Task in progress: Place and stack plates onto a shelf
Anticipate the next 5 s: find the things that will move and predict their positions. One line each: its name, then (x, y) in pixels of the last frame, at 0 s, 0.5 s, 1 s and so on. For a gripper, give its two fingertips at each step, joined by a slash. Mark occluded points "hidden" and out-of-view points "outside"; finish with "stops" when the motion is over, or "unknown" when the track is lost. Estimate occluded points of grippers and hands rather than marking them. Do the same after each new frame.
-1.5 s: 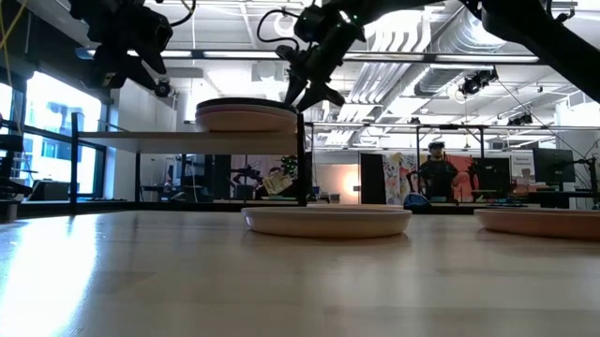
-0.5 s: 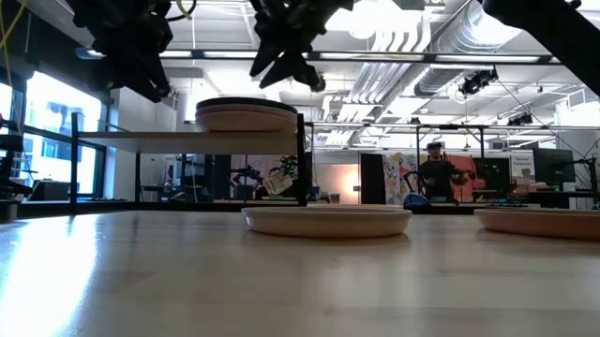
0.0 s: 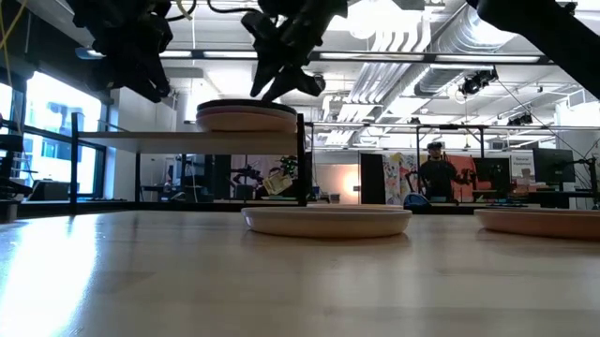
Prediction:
terracotta plate: (557, 223) (557, 223) (557, 223) (557, 223) (557, 223) (557, 223) (557, 223) (557, 223) (568, 221) (549, 188) (464, 117)
robot's left gripper: (159, 101)/(166, 91) (156, 103)/(162, 93) (143, 104)/(150, 94) (131, 104)/(135, 94) stops
robot's right gripper: (254, 97)/(262, 104) (258, 94)/(266, 102) (326, 93)/(333, 99) (373, 106)/(379, 110) (451, 133)/(460, 136) (518, 176)/(529, 178) (523, 198)/(534, 200) (540, 233)/(551, 232) (551, 228)/(552, 228) (511, 163)/(511, 163) (434, 57)/(434, 57)

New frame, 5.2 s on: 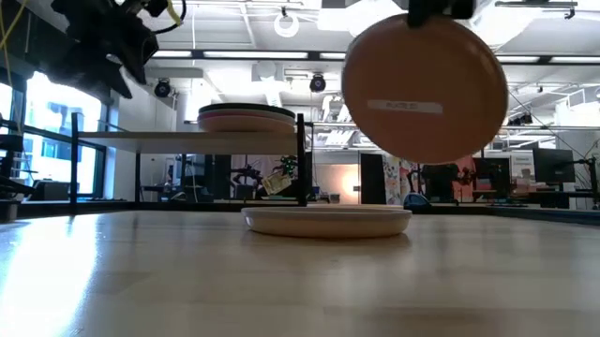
terracotta plate: (425, 89) (408, 79) (389, 69) (365, 59) (350, 53) (336, 48) (333, 49) (336, 49) (336, 48) (327, 44) (284, 42)
robot's left gripper: (131, 97)/(143, 85) (204, 59)/(214, 41) (229, 76)/(242, 57) (231, 88)/(246, 71) (241, 82)/(256, 66) (251, 90)/(266, 75) (262, 86)/(268, 79) (264, 84)/(266, 81) (263, 84)/(266, 81) (259, 80)/(261, 77) (226, 67)/(228, 65)
robot's right gripper: (412, 29)/(412, 29) (417, 8)/(417, 8) (435, 5)/(435, 5) (444, 10)/(444, 10) (439, 12)/(439, 12) (413, 9)/(413, 9) (410, 23)/(410, 23) (411, 23)/(411, 23) (414, 26)/(408, 28) (441, 16)/(421, 26) outside

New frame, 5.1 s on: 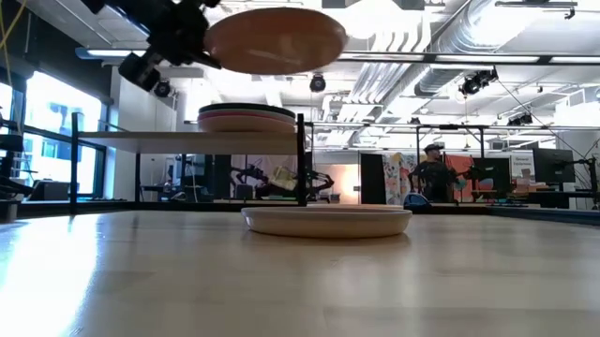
terracotta plate: (276, 41) (228, 61) (190, 86) (155, 100) (150, 114) (152, 118) (154, 118) (153, 119) (151, 124) stops
robot's left gripper: (221, 65)/(223, 62) (191, 70)/(193, 69) (156, 87)/(158, 86) (119, 97)/(121, 96) (113, 108)/(115, 107) (114, 117)/(119, 116) (117, 118)/(126, 115) (121, 118)/(134, 113) (113, 121)/(126, 117) (114, 121)/(127, 116) (120, 116)/(132, 111)

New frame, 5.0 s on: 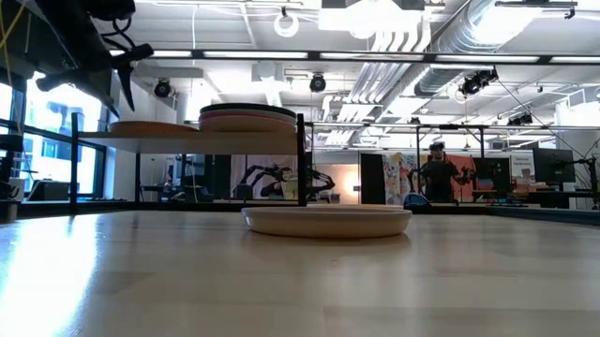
beige plate: (326, 222) (326, 222) (326, 222) (326, 222) (326, 222) (326, 222) (323, 207) (319, 192) (283, 123) (281, 92) (277, 87)
robot's left gripper: (120, 116)/(132, 111) (147, 76)/(155, 66) (164, 68)/(170, 56) (173, 73)/(177, 61) (175, 80)/(179, 68) (175, 80)/(179, 68) (175, 80)/(178, 68) (176, 79)/(177, 67) (177, 55)/(170, 43) (177, 28)/(164, 16) (172, 54)/(155, 41)
robot's right gripper: outside (406, 2)/(391, 16) (385, 79)/(369, 88) (365, 149)/(351, 155) (354, 217)/(345, 217) (331, 220)/(327, 218) (327, 236)/(325, 234) (347, 191)/(347, 191) (306, 76)/(306, 76) (323, 33)/(323, 33) (322, 29)/(322, 29)

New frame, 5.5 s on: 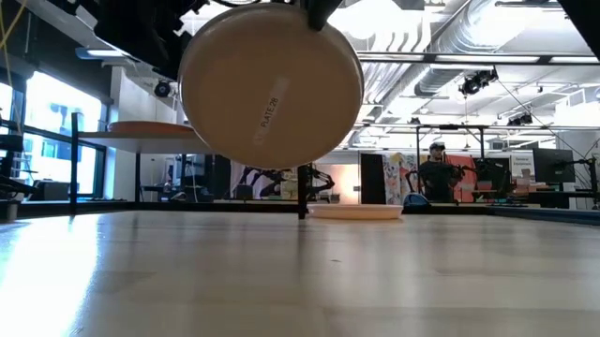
beige plate: (271, 86) (260, 87) (249, 88) (237, 103) (194, 130) (191, 59) (186, 38) (173, 37) (158, 57) (150, 88) (152, 112)
robot's left gripper: (184, 79)/(165, 67) (185, 87)/(170, 79) (163, 70)/(162, 70) (164, 75)/(164, 75) (143, 96)/(143, 96) (143, 24)/(143, 24) (162, 6)/(162, 6) (157, 31)/(157, 31) (134, 46)/(134, 46) (138, 86)/(138, 86) (144, 111)/(144, 111)
robot's right gripper: (317, 29)/(317, 29) (309, 27)/(309, 27) (311, 28)/(311, 28) (308, 34)/(302, 43) (353, 32)/(346, 46) (350, 34)/(344, 48) (343, 37)/(337, 50) (330, 38)/(325, 51) (319, 35)/(315, 48) (311, 32)/(308, 45) (311, 31)/(309, 45)

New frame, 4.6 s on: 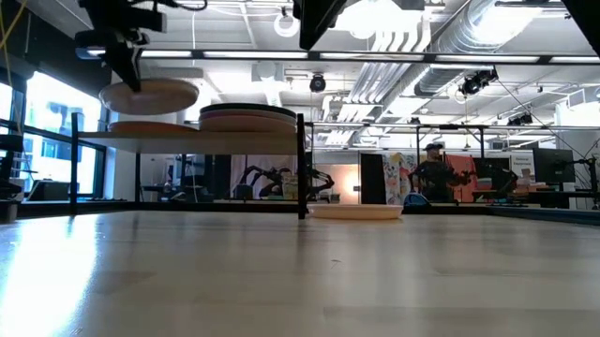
beige plate: (149, 96) (152, 116) (154, 122) stops
robot's left gripper: (138, 91)/(138, 91) (144, 115)/(144, 115) (148, 122)/(148, 123) (153, 122)/(151, 122) (149, 123)/(147, 122) (157, 102)/(155, 101) (154, 89)/(154, 83) (171, 47)/(168, 35) (172, 37)/(168, 22) (178, 32)/(174, 17) (178, 44)/(177, 30)
robot's right gripper: (311, 31)/(309, 45) (311, 31)/(309, 45) (311, 31)/(309, 45) (311, 31)/(309, 45) (312, 31)/(309, 45) (311, 31)/(309, 45) (342, 48)/(337, 59) (420, 65)/(410, 79) (596, 141)/(559, 148) outside outside

